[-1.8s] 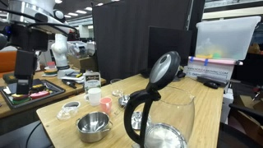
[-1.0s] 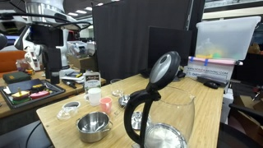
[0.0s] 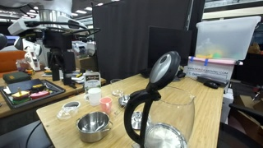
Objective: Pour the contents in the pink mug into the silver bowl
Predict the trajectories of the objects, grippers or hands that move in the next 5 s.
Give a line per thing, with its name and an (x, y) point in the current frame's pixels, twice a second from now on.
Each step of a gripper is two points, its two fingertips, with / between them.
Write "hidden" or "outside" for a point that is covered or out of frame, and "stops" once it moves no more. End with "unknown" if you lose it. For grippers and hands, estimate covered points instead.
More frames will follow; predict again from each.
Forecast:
gripper: (68, 84)/(57, 80) (94, 86)/(80, 84) (95, 85)/(80, 83) (99, 91)/(83, 90) (107, 98)/(90, 95) (107, 99)/(90, 96) (110, 101)/(90, 101) (116, 104)/(98, 105) (116, 106)/(98, 106) stops

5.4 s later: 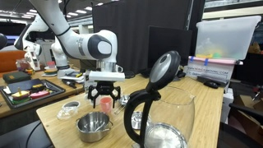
pink mug: (106, 105) (106, 105) (107, 104) (107, 101) (110, 99) (113, 98) (111, 107) (100, 117) (97, 113) (95, 108) (96, 106)
gripper: (113, 107)/(96, 108) (112, 109)/(100, 109) (108, 108)/(105, 108) (109, 105)/(106, 105) (114, 97)/(111, 98) (115, 98)/(112, 99) (112, 107)/(108, 108) (98, 116)/(94, 117) (95, 111)/(91, 113) (94, 100)/(90, 102) (92, 97)/(88, 100)

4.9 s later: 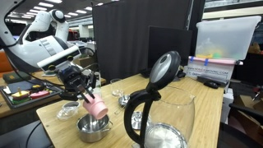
pink mug: (96, 107) (97, 100) (97, 97) (97, 91) (96, 87) (96, 89) (97, 93) (98, 97) (99, 100) (99, 103) (99, 103)
gripper: (92, 98)/(88, 101) (92, 91)/(88, 94) (91, 88)/(88, 91) (91, 78)/(88, 82) (89, 78)/(86, 81) (89, 79)/(86, 82) (91, 84)/(87, 87) (92, 88)/(89, 91) (93, 92)/(89, 95) (93, 94)/(90, 97) (93, 94)/(90, 97)

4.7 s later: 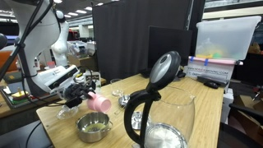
pink mug: (99, 103) (99, 103) (99, 104) (98, 106) (99, 113) (100, 120) (101, 119) (102, 119) (103, 117) (105, 109) (103, 106)
silver bowl with handles: (94, 127) (94, 127) (94, 127) (94, 127) (93, 127) (93, 127) (91, 126) (90, 125) (85, 125) (82, 127) (82, 128)
white mug: (95, 97) (95, 97) (95, 96) (96, 96) (99, 95) (102, 95) stops
gripper: (93, 94)/(90, 97) (93, 94)/(90, 97) (93, 95)/(90, 98) (93, 95)/(90, 98) (93, 103)/(89, 106) (96, 114)/(92, 117) (95, 114)/(91, 117) (96, 113)/(93, 115) (100, 113)/(96, 115) (101, 106)/(97, 108) (97, 104)/(94, 105)

